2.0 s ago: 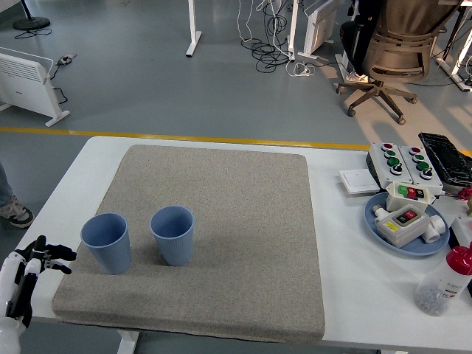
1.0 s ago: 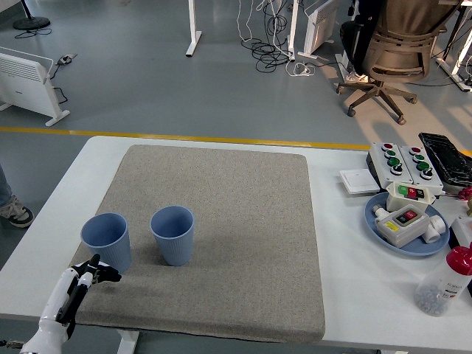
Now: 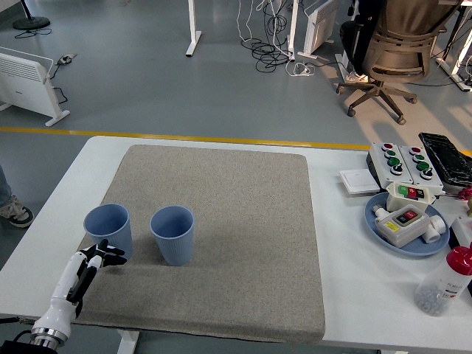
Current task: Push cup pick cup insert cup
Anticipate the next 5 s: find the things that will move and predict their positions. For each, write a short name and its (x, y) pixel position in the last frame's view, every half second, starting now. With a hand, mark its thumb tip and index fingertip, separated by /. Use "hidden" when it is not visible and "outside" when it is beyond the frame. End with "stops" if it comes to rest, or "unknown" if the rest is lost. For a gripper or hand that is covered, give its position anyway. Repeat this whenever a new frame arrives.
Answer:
blue ribbed cup: (110, 232) (113, 221) (116, 212) (119, 201) (122, 192) stops
white and black robot hand: (105, 240)/(123, 252) (110, 226)/(127, 238) (115, 217)/(131, 229) (119, 201)/(135, 215) (122, 187)/(137, 200) (120, 181)/(135, 194) (135, 177)/(145, 186) (186, 203)/(183, 179) (176, 252)/(191, 196) (174, 252)/(194, 200) (175, 248)/(193, 206)

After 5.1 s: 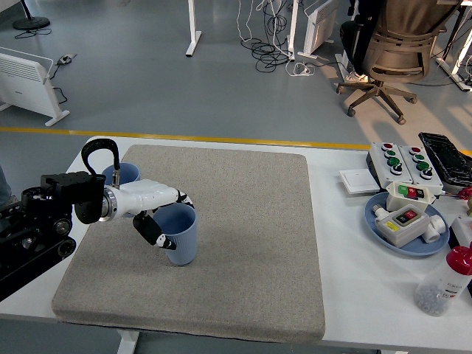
blue ribbed cup: (176, 233) (149, 174) (117, 128) (112, 142) (114, 157) (117, 171) (121, 183) stops
white and black robot hand: (175, 247)/(193, 207) (147, 187)/(167, 147) (120, 140)/(128, 98) (115, 153)/(122, 113) (117, 167)/(123, 128) (119, 172)/(122, 131) (121, 132)/(110, 94) (85, 77)/(84, 63) (31, 115)/(59, 117) (22, 173)/(44, 165) (18, 177)/(35, 169)

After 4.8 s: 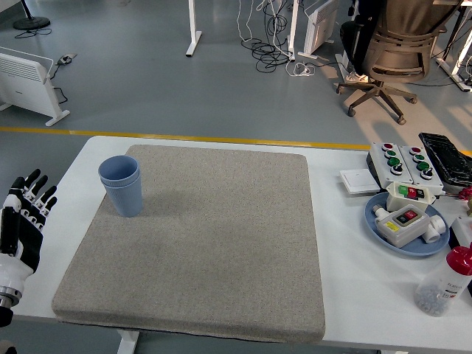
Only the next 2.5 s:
white and black robot hand: (21, 179)/(38, 171) (13, 175)/(30, 167) (4, 175)/(19, 167) (1, 176)/(14, 168) (0, 179)/(13, 172) (0, 180)/(13, 173)

